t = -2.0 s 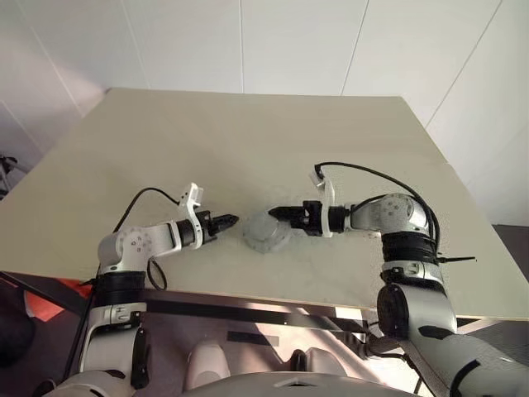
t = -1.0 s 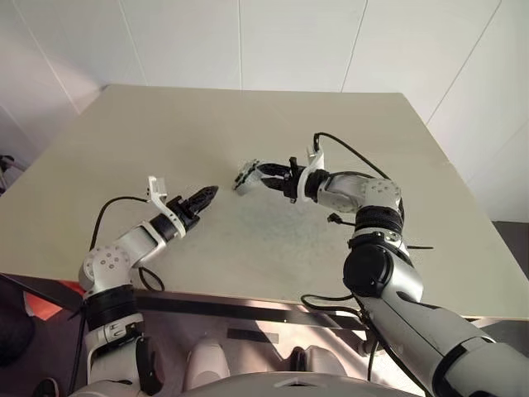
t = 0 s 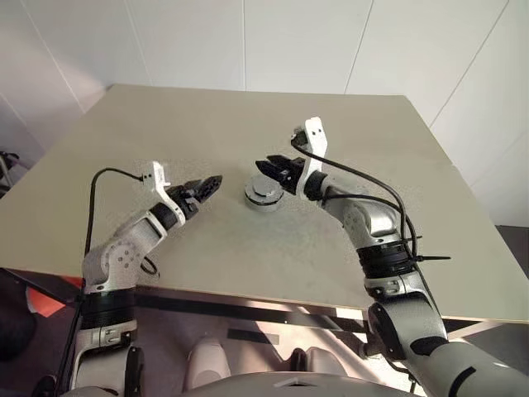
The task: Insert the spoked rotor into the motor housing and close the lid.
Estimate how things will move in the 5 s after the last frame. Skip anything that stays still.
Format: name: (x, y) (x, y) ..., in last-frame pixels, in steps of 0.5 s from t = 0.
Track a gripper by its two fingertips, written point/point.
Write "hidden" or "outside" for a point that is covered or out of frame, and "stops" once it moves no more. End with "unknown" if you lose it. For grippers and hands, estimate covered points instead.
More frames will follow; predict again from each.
round grey motor housing: (264, 192) (263, 192) (260, 192) (260, 192) (259, 192) (257, 193) (256, 195) (255, 195) stops
left gripper: (222, 175)/(203, 179) (228, 180)/(203, 169) (232, 197)/(208, 184) (234, 203)/(209, 190) (234, 205)/(209, 191) (234, 205)/(209, 192) (234, 206)/(209, 193) stops
right gripper: (255, 162)/(266, 156) (252, 188)/(264, 172) (249, 193)/(267, 173) (249, 193)/(267, 174) (249, 193)/(267, 174) (248, 195)/(266, 175) (246, 198)/(264, 178) (245, 198)/(263, 178) (243, 198)/(261, 177) (242, 197)/(259, 176) (241, 198)/(256, 177)

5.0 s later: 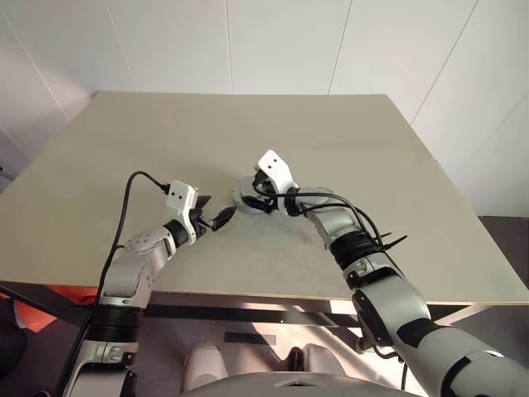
left gripper: (236, 206)/(212, 196) (236, 184)/(211, 181) (243, 171)/(234, 186) (246, 183)/(242, 194) (247, 188)/(242, 197) (246, 186)/(242, 197) (245, 188)/(241, 197) (243, 190)/(239, 198) (241, 191)/(237, 198) (239, 191)/(235, 198) (236, 190)/(232, 198)
right gripper: (241, 198)/(256, 177) (241, 198)/(257, 176) (241, 198)/(257, 176) (241, 198)/(257, 176) (243, 199)/(258, 176) (246, 203)/(263, 180) (259, 199)/(271, 193) (262, 194)/(271, 199) (248, 190)/(257, 198) (240, 186)/(248, 197) (244, 184)/(250, 193)

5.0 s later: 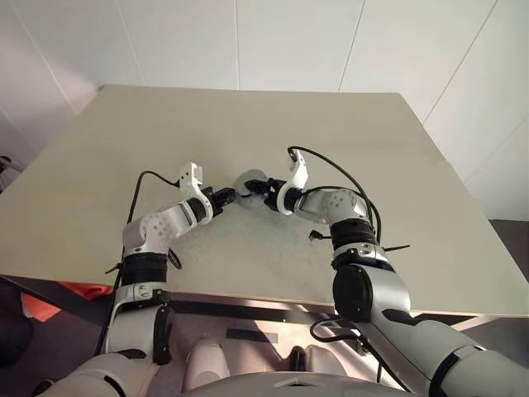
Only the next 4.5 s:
round grey motor housing: (252, 189) (239, 173) (228, 163) (225, 157) (225, 158) (226, 161) (197, 173) (161, 187) (136, 197) hidden
left gripper: (236, 190)/(232, 198) (213, 167)/(210, 181) (205, 156)/(203, 174) (211, 149)/(211, 172) (215, 148)/(214, 169) (217, 151)/(215, 168) (189, 159)/(187, 176) (153, 170)/(152, 187) (132, 177)/(130, 189) (190, 163)/(163, 163)
right gripper: (244, 184)/(250, 193) (232, 166)/(240, 178) (222, 155)/(231, 169) (218, 149)/(227, 165) (216, 148)/(227, 165) (216, 147)/(230, 167) (218, 141)/(236, 166) (223, 141)/(240, 162) (232, 148)/(248, 161) (253, 170)/(274, 157)

